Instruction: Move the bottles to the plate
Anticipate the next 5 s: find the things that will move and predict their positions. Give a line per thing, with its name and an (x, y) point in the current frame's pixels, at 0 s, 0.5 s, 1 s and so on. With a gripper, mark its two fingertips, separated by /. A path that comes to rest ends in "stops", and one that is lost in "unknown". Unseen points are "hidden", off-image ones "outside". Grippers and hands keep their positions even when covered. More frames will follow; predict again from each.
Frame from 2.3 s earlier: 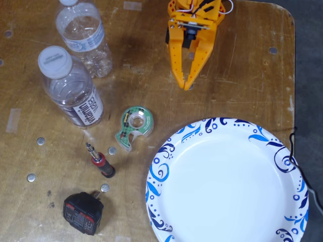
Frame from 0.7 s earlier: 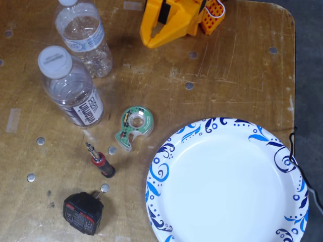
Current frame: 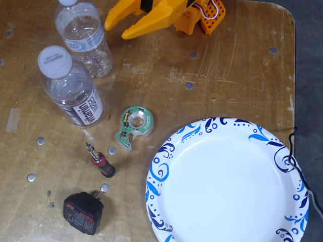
clear water bottle with light blue label: (84, 38) (84, 38) (84, 38) (84, 38) (84, 38) (83, 37) (81, 34) (82, 33) (108, 18) (171, 59) (231, 101)
gripper: (121, 29)/(112, 27) outside outside (68, 2)/outside (61, 10)/outside (57, 5)/outside outside outside outside outside (260, 86)/(244, 91)

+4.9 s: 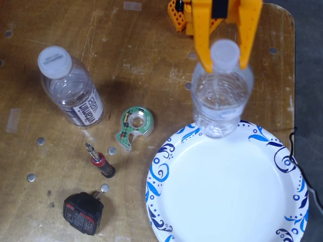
clear water bottle with light blue label: (221, 92) (269, 140) (264, 147) (258, 155) (257, 156) (259, 155) stops
gripper: (236, 69)/(221, 73) (301, 134)/(287, 139) (294, 154)/(281, 159) (285, 158)/(273, 162) (285, 157)/(272, 161) (293, 155)/(276, 161) (303, 153)/(278, 163) (310, 141)/(284, 152) (311, 107)/(284, 123) (165, 43)/(138, 46) (83, 38)/(58, 25)

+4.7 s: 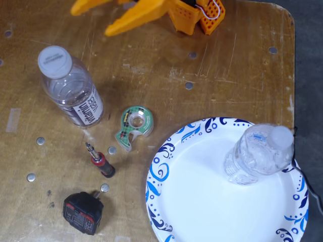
vitaminwater bottle with purple label: (72, 88) (72, 88) (72, 88) (72, 88) (70, 86) (68, 84) (67, 82) (65, 72) (80, 65) (129, 67) (177, 84)
gripper: (108, 33)/(88, 28) (79, 50)/(52, 36) (58, 69)/(38, 53) (59, 84)/(37, 69) (58, 84)/(37, 69) (46, 76)/(35, 66) (40, 69)/(31, 60) (29, 32)/(17, 24) outside outside (202, 24)/(173, 33)

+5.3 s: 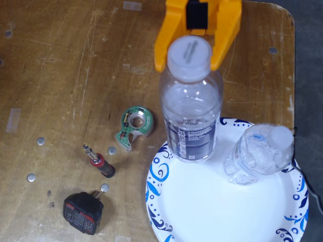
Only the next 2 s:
vitaminwater bottle with purple label: (191, 101) (190, 144) (197, 163) (200, 168) (196, 166)
gripper: (207, 66)/(178, 74) (202, 138)/(177, 141) (218, 161)/(195, 165) (215, 167)/(192, 171) (217, 168)/(194, 171)

